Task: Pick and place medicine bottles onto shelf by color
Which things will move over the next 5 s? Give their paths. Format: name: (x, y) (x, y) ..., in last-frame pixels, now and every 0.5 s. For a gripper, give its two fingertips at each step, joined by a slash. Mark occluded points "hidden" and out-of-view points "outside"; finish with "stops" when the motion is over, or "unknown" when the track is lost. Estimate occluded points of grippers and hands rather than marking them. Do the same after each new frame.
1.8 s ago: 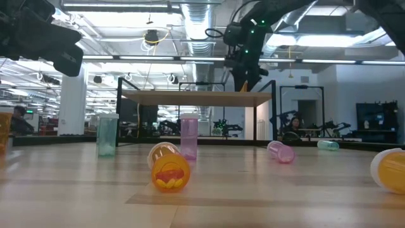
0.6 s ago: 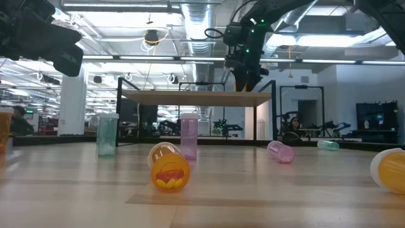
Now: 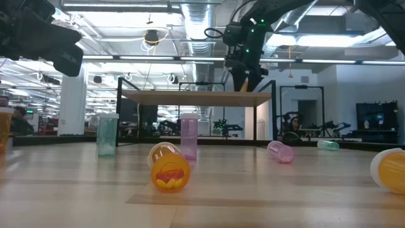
robot's right gripper: (235, 94)/(248, 95) (234, 83)/(248, 85) (238, 50)/(250, 55) outside/(244, 0) outside/(246, 1) outside outside/(220, 11) outside/(211, 6) outside outside/(216, 24) outside/(215, 24)

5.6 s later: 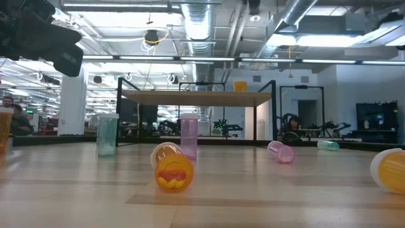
orange pill bottle: (3, 132) (3, 132) (3, 132) (3, 132) (3, 132) (3, 132) (3, 132) (3, 132) (5, 130) (11, 127) (46, 132)
robot's left gripper: (76, 37)/(76, 37) (76, 37)/(76, 37) (79, 38)/(79, 38) (82, 33)/(82, 33) (71, 3)/(71, 3) (88, 6)/(88, 6) (57, 52)/(57, 52) (20, 77)/(20, 77) outside outside (10, 113)/outside

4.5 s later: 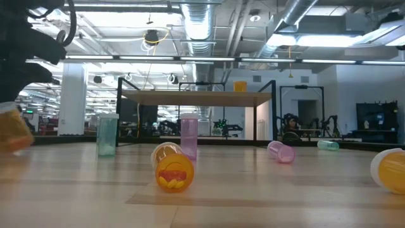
orange pill bottle: (11, 127) (46, 132) (46, 132) (46, 132) (46, 132) (44, 132) (78, 88) (112, 39) (129, 21) (138, 15) (145, 10)
robot's left gripper: outside (10, 113)/outside (45, 103)/(22, 100) (61, 110)/(40, 108) (61, 123)/(40, 124) (56, 125)/(44, 124) (86, 88)/(74, 82) (123, 32)/(112, 20) (137, 20)/(127, 7) (145, 10)/outside (149, 7)/outside
robot's right gripper: outside outside outside outside outside outside outside outside outside/(189, 26) outside/(172, 26) outside/(159, 13)

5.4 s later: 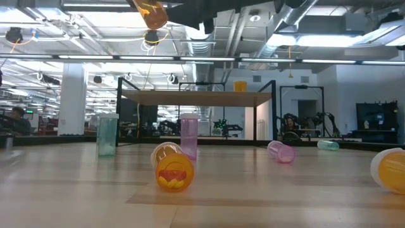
orange pill bottle: (150, 8) (152, 8) (153, 8) (155, 12) (161, 15) (196, 31) (229, 52) (229, 44) (220, 14) (214, 1) (210, 1)
robot's left gripper: (153, 3)/outside (157, 1)/outside (158, 4)/outside (157, 2)/outside outside outside outside (158, 1)/outside outside (200, 10)/outside (201, 5)/outside
robot's right gripper: outside/(161, 17) outside/(162, 16) (154, 5)/(160, 15) (155, 9)/(162, 19) (158, 10)/(166, 19) (190, 35)/(199, 40) (231, 53)/(239, 58) (227, 52)/(237, 56) outside/(222, 6) outside outside

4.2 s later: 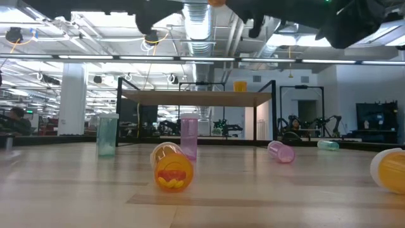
orange pill bottle: (216, 1) (212, 1) (209, 1) (204, 0) (199, 0) (196, 0) (194, 1) (190, 6) (187, 16) (184, 25) (183, 29)
robot's left gripper: (185, 5)/outside (201, 8)/outside (201, 9)/outside (202, 7)/outside (202, 3)/outside outside (202, 2)/outside (188, 30)/(188, 22) (184, 41)/(182, 34) (182, 46)/(179, 39) (180, 48)/(177, 41)
robot's right gripper: outside outside outside outside outside outside outside outside (207, 7)/(210, 23) (188, 13)/(193, 29) (181, 15)/(188, 29)

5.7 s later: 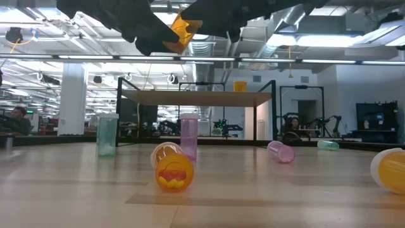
orange pill bottle: (184, 30) (192, 35) (226, 49) (243, 77) (243, 80) stops
robot's left gripper: (181, 50)/(177, 41) (176, 46)/(176, 38) (170, 36)/(171, 27) (171, 40)/(173, 31) (174, 36)/(174, 25) (174, 34)/(174, 23) (174, 34)/(174, 23) (174, 34)/(174, 23) (179, 40)/(180, 29) stops
robot's right gripper: (182, 17)/(188, 29) (192, 22)/(199, 32) (222, 41)/(230, 47) (238, 69)/(247, 73) (238, 76)/(247, 80) (236, 75)/(247, 79) (236, 75)/(246, 79) (238, 76)/(248, 80) (238, 76)/(248, 80) (237, 76)/(247, 80) (234, 75)/(250, 81)

